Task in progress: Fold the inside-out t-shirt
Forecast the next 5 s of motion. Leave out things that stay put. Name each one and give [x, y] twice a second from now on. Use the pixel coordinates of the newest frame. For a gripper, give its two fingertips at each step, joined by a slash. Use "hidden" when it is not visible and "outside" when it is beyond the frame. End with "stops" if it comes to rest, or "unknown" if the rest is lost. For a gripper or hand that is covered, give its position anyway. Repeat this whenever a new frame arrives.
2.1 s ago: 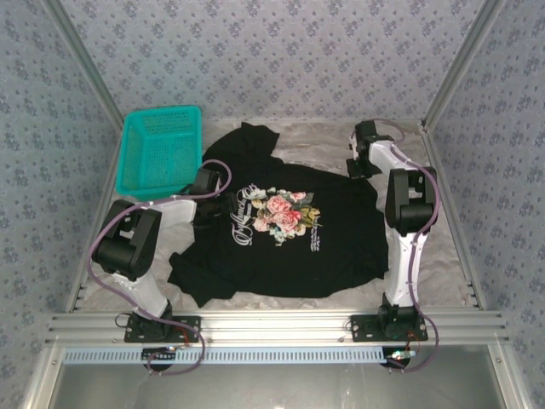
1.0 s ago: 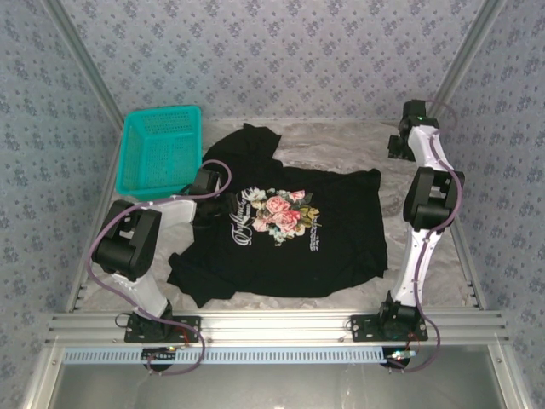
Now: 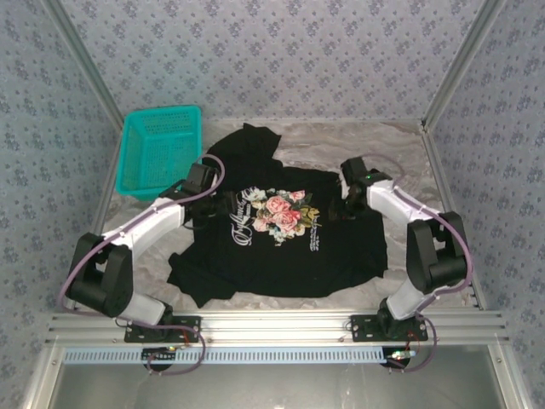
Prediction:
black t-shirt with floral print: [278, 222] [284, 212] [290, 195] [290, 195] [290, 195] [290, 195] [290, 195] [290, 195] [290, 195] [289, 194] [289, 190]
robot's left gripper: [214, 207]/[232, 204] [231, 217]/[249, 215] [241, 189]/[259, 188] [225, 198]/[244, 197] [223, 198]/[243, 197] [208, 205]/[228, 202] [187, 240]/[204, 231] [198, 232]/[212, 222] [199, 228]/[208, 222] [202, 227]/[205, 225] [192, 217]/[192, 217]
robot's right gripper: [335, 216]/[348, 216] [339, 205]/[349, 207] [362, 191]/[375, 194] [378, 212]/[391, 214] [373, 216]/[381, 217] [381, 212]/[382, 212] [378, 210]/[379, 210] [376, 210]/[377, 210] [376, 211]/[376, 211] [375, 211]/[376, 211] [383, 206]/[384, 206]

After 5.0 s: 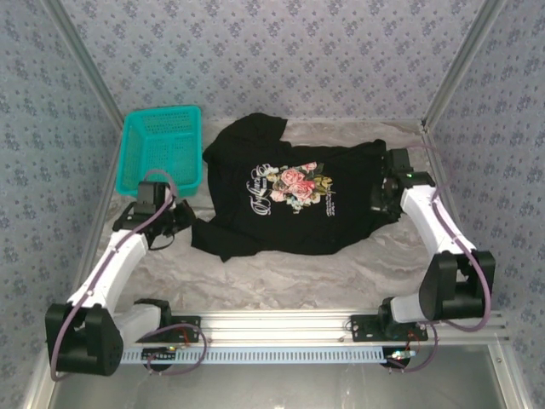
black t-shirt with floral print: [289, 190] [300, 181] [311, 173] [294, 191] [287, 197] stops
robot's left gripper: [192, 216]/[192, 216] [161, 163]/[161, 163] [19, 127]/[19, 127] [67, 17]/[67, 17] [189, 68]/[189, 68] [200, 93]/[215, 88] [246, 134]/[264, 134] [224, 222]/[241, 220] [211, 238]/[228, 234] [207, 230]/[226, 225] [203, 282]/[220, 277]
robot's right gripper: [384, 205]/[384, 205] [414, 154]/[415, 154] [520, 130]/[521, 131] [518, 82]/[519, 83] [401, 95]/[402, 95] [375, 116]/[388, 116] [364, 176]/[381, 179] [362, 215]/[380, 219] [376, 225]/[393, 232] [296, 234]/[312, 231] [262, 276]/[273, 274]

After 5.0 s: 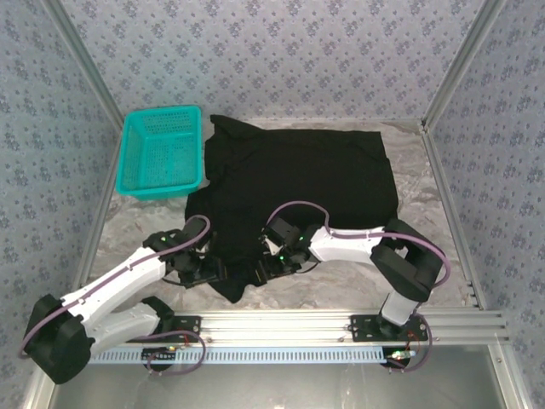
robot's left gripper: [203, 282]/[220, 277] [217, 293]/[230, 289] [219, 295]/[224, 294] [215, 290]/[215, 290] [208, 286]/[208, 286] [188, 297]/[202, 293] [211, 282]/[224, 279] [209, 284]/[216, 282] [202, 281]/[213, 277] [225, 284]/[235, 282] [227, 287]/[232, 286]
robot's right gripper: [262, 277]/[273, 274] [261, 276]/[270, 274] [262, 276]/[266, 275] [267, 277]/[267, 277] [278, 279]/[279, 279] [278, 277]/[287, 273] [247, 290]/[258, 282] [258, 281]/[260, 281] [277, 283]/[280, 282] stops

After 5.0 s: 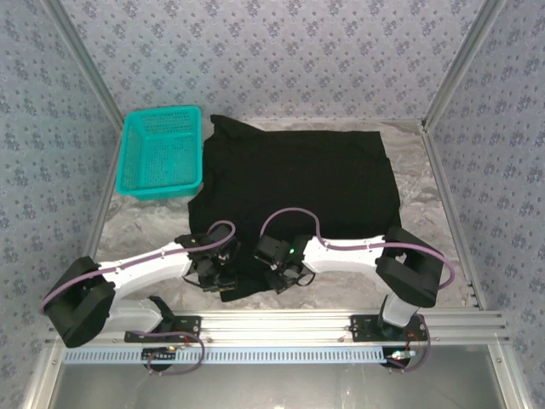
robot's left gripper: [227, 287]/[231, 286] [221, 286]/[221, 286] [198, 301]/[203, 299] [205, 288]/[221, 286] [243, 288]/[256, 298] [244, 291]/[255, 301] [254, 298]/[254, 298] [252, 281]/[252, 281] [255, 279]/[255, 279] [255, 279]/[255, 279] [249, 278]/[249, 278]
robot's right gripper: [278, 284]/[281, 282] [278, 283]/[281, 281] [273, 286]/[279, 282] [278, 268]/[287, 263] [316, 222]/[328, 220] [315, 227]/[327, 225] [320, 228]/[332, 226] [356, 228]/[371, 230] [389, 239]/[408, 249] [386, 243]/[402, 248] [406, 244]/[419, 247]

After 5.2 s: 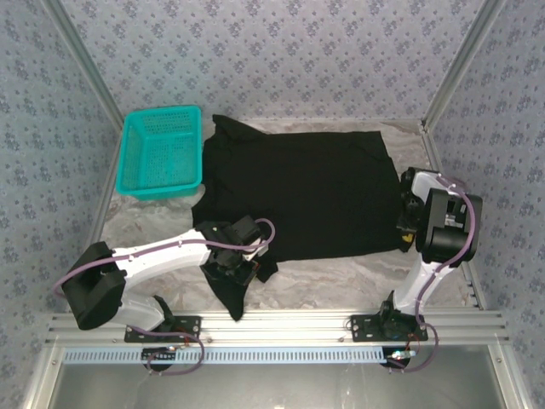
robot's left gripper: [248, 278]/[248, 278] [246, 275]/[246, 275] [249, 267]/[258, 271] [290, 235]/[304, 241] [282, 235]/[295, 238] [270, 229]/[282, 230] stops
robot's right gripper: [412, 241]/[423, 243] [428, 224]/[439, 225] [401, 237]/[414, 240] [404, 233]/[418, 237] [415, 241]/[428, 246] [433, 234]/[446, 237] [393, 245]/[410, 251] [391, 257]/[401, 264] [395, 255]/[401, 259] [412, 246]/[413, 247] [425, 247]/[431, 250]

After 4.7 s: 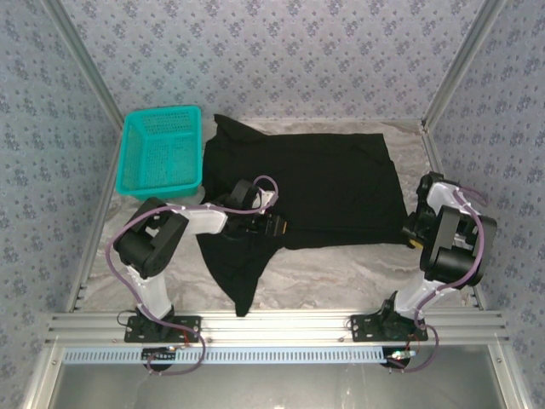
robot's left gripper: [273, 228]/[283, 229] [274, 228]/[284, 230] [274, 228]/[284, 230] [274, 228]/[284, 230] [274, 231]/[284, 232] [255, 247]/[271, 252] [221, 281]/[237, 283] [231, 278]/[242, 280] [236, 277]/[244, 278] [240, 278]/[240, 278] [232, 239]/[232, 239]
robot's right gripper: [418, 245]/[419, 246] [423, 245]/[432, 249] [400, 246]/[412, 257] [402, 251]/[407, 257] [409, 251]/[409, 251] [407, 242]/[408, 242] [405, 235]/[406, 236] [404, 235]/[405, 235] [404, 235]/[405, 235] [404, 235]/[404, 235] [411, 219]/[411, 219]

